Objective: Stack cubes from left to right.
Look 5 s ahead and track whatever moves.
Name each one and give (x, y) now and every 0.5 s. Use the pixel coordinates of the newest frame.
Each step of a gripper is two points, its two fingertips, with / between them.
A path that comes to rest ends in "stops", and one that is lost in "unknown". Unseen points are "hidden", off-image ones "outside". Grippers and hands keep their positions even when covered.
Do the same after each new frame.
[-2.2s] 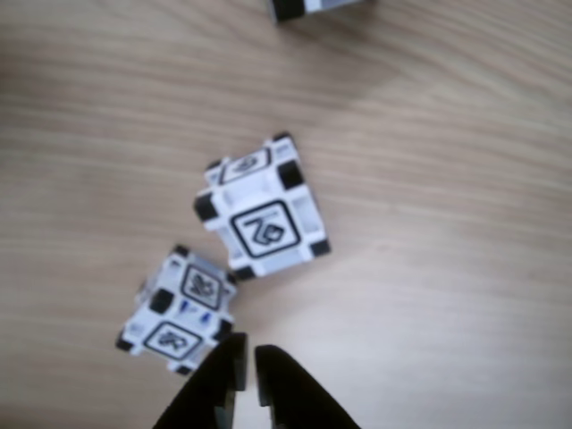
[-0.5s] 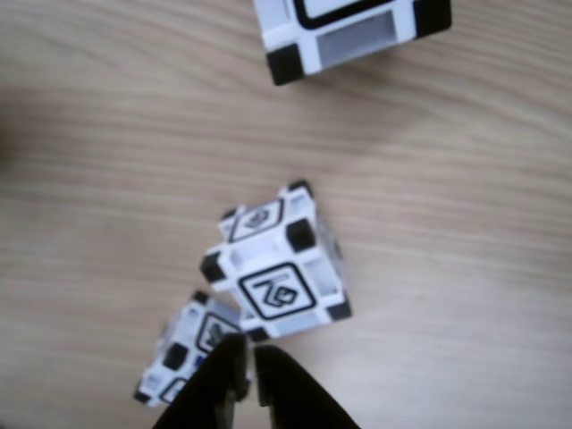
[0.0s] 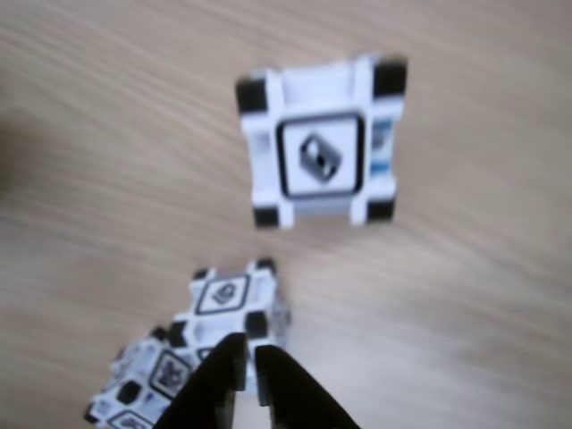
white cube with S-shaped symbol: (322, 143) (331, 184) (342, 196) (341, 195) (371, 226) (380, 273) (382, 322) (398, 334) (420, 322) (434, 326) (457, 361)
white cube with hooked square symbol: (232, 326) (217, 347) (210, 354) (222, 360) (250, 383) (252, 400) (248, 414) (257, 418) (271, 415) (268, 417) (259, 425)
black robot gripper: (239, 335)/(264, 347) (239, 335)/(310, 342) (239, 335)/(457, 350) (239, 335)/(570, 385) (239, 335)/(570, 393) stops

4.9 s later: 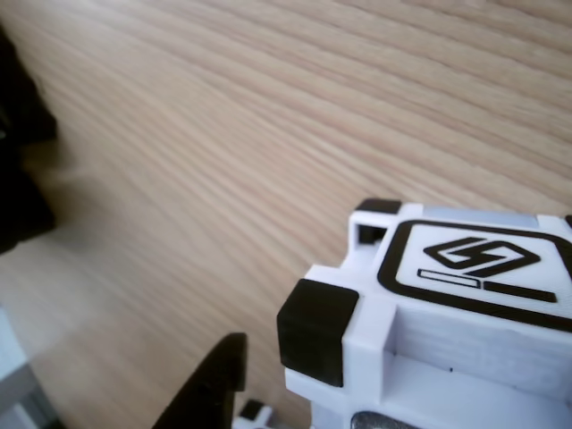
white cube with S-shaped symbol: (460, 362) (442, 357) (382, 329) stops
white cube with hooked square symbol: (259, 425) (257, 425) hidden (243, 400) (241, 347) (283, 256) (321, 135) (324, 67) (309, 32) (296, 5) (293, 5)
black robot gripper: (239, 335)/(570, 393) (239, 335)/(570, 381) (239, 335)/(474, 345) stops

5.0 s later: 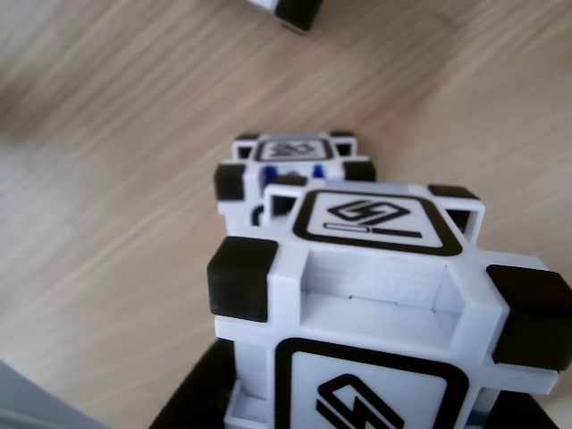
white cube with S-shaped symbol: (382, 327) (386, 329) (387, 331) (483, 368) (472, 361) (406, 339) (325, 347) (348, 377) (356, 396) (359, 409) hidden
white cube with hooked square symbol: (293, 5) (317, 7) (344, 9) (453, 19) (449, 21) (390, 31) (336, 93) (303, 141) (311, 181) (336, 216) (385, 243)
black robot gripper: (239, 335)/(472, 344) (239, 335)/(475, 345) (239, 335)/(476, 346) (239, 335)/(570, 378) (239, 335)/(570, 388) stops

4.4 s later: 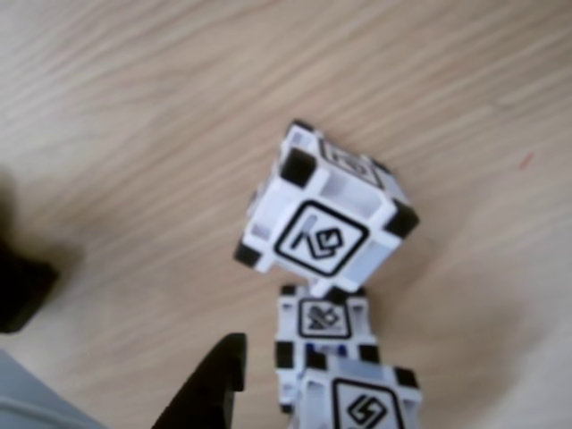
white cube with hooked square symbol: (326, 211) (375, 238) (424, 265) (423, 308) (418, 333) (416, 353) (384, 357) (375, 356) stops
black robot gripper: (239, 335)/(570, 388) (239, 335)/(570, 388) (239, 335)/(570, 388) (239, 335)/(570, 388) (239, 335)/(570, 382) (239, 335)/(570, 375) (239, 335)/(483, 347) (239, 335)/(472, 344) stops

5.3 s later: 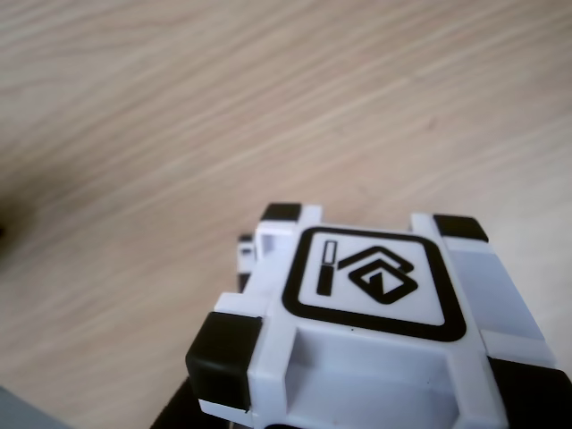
white cube with S-shaped symbol: hidden hidden (329, 286) (348, 245) (355, 226) (354, 222) (331, 272) (303, 335) (275, 399) (278, 402) (280, 405)
white cube with hooked square symbol: (378, 356) (378, 356) (378, 356) (378, 356) (378, 356) (397, 339) hidden hidden hidden hidden hidden
black robot gripper: (239, 335)/(472, 344) (239, 335)/(472, 344) (239, 335)/(472, 344) (239, 335)/(472, 344) (239, 335)/(472, 344) (239, 335)/(538, 362) (239, 335)/(513, 359) (239, 335)/(460, 349) (239, 335)/(408, 339) (239, 335)/(328, 343) (239, 335)/(264, 347)

